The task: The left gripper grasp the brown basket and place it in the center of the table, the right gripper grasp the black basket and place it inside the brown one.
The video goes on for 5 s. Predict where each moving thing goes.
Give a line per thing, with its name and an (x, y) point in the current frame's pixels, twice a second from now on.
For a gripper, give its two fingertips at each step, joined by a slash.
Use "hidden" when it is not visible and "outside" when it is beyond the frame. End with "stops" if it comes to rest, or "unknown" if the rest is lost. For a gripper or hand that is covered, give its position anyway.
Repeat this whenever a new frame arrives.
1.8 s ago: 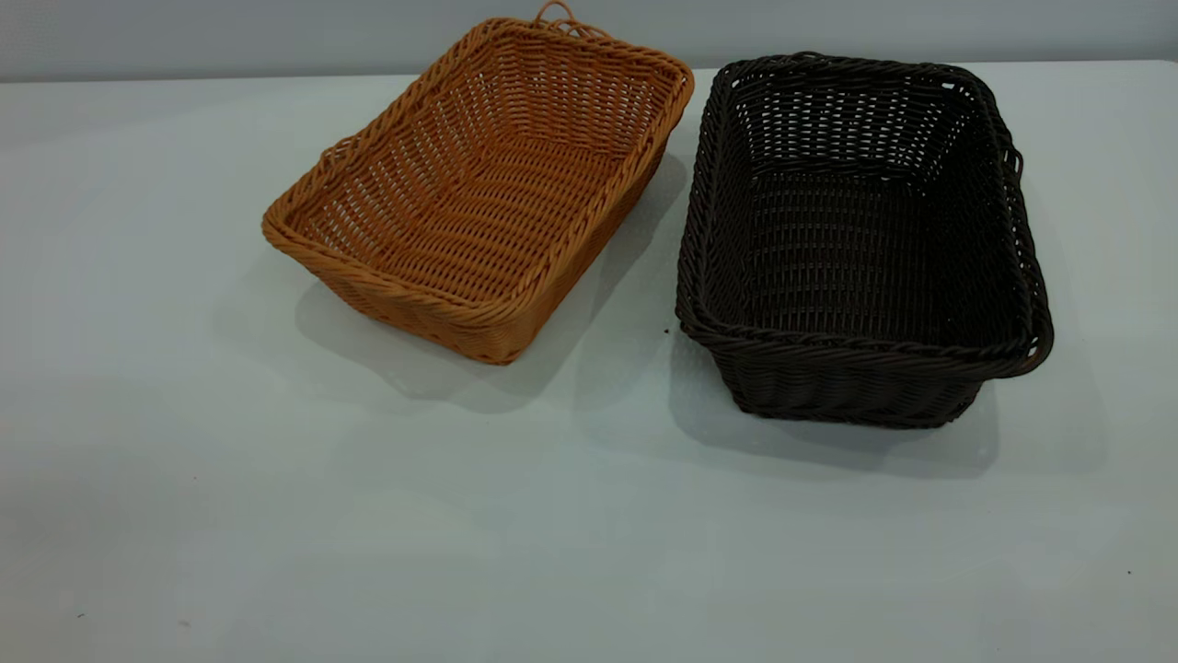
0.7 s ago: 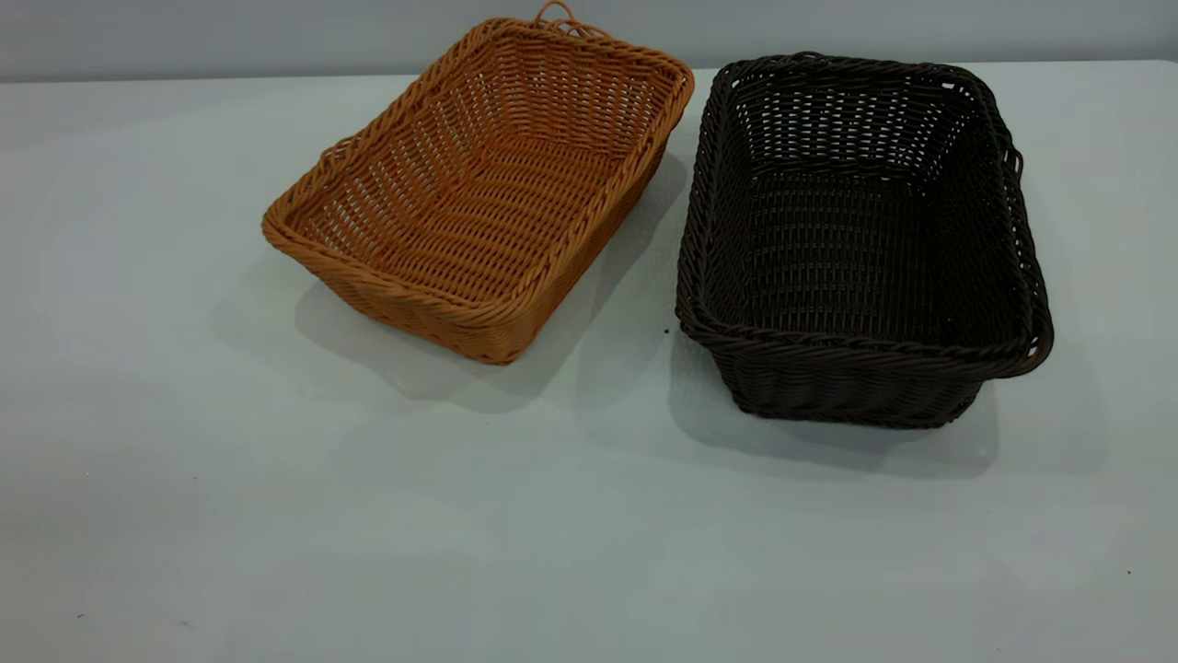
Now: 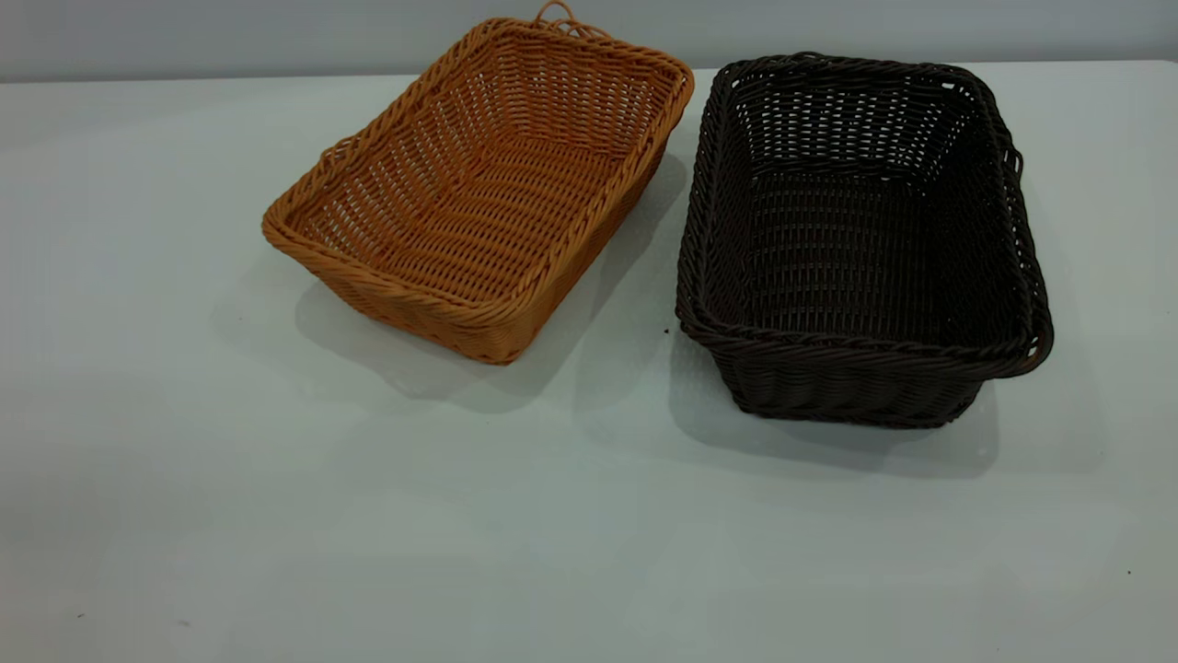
brown wicker basket: (479, 192) (479, 192) (479, 192) (479, 192) (479, 192) (479, 192) (483, 182) (457, 107) (416, 42) (405, 28) (405, 28)
robot's left gripper: outside outside outside outside (274, 17)/(331, 34) (344, 99)/(394, 116) (384, 163)/(413, 171) (381, 65)/(389, 67) outside stops
robot's right gripper: outside outside outside outside outside outside outside outside (1044, 196)/(1124, 288) (891, 293)/(953, 368) (857, 340)/(914, 407)

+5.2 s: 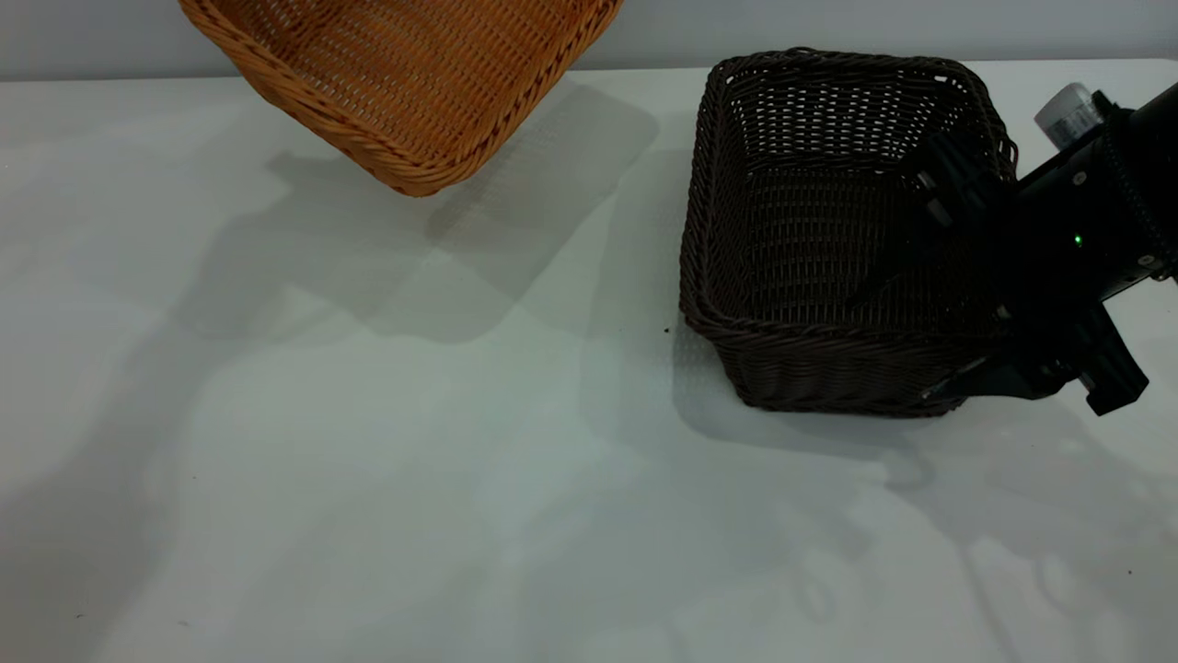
brown wicker basket: (405, 28) (405, 28) (368, 25) (328, 27) (429, 162) (529, 296) (556, 334) (556, 335) (554, 336) (533, 343) (554, 351)
black wicker basket: (858, 232) (853, 224) (868, 148) (889, 58) (947, 36) (1005, 14) (970, 13) (837, 46) (544, 202) (483, 239) (552, 296)
robot's left gripper: outside outside outside outside (439, 92)/(439, 98) (574, 203)/(572, 218) (559, 150)/(568, 194) (309, 9)/(348, 42) outside/(217, 5) stops
robot's right gripper: (865, 319)/(919, 386) (902, 348)/(948, 399) (936, 282)/(947, 294) (1055, 114)/(1062, 125) outside outside outside (986, 34)/(991, 48) (812, 181)/(824, 190) (756, 216)/(769, 222) (812, 241)/(827, 245)

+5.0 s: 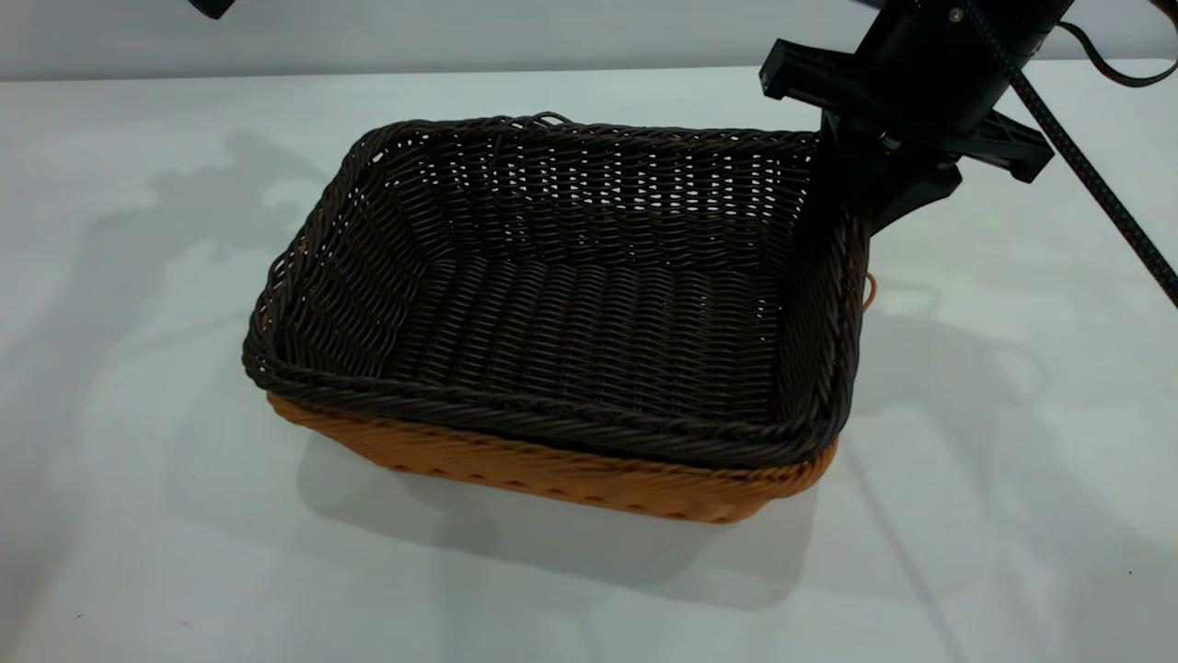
robot's right gripper: (812, 241)/(828, 246) (786, 201)/(875, 214) outside outside outside outside outside stops

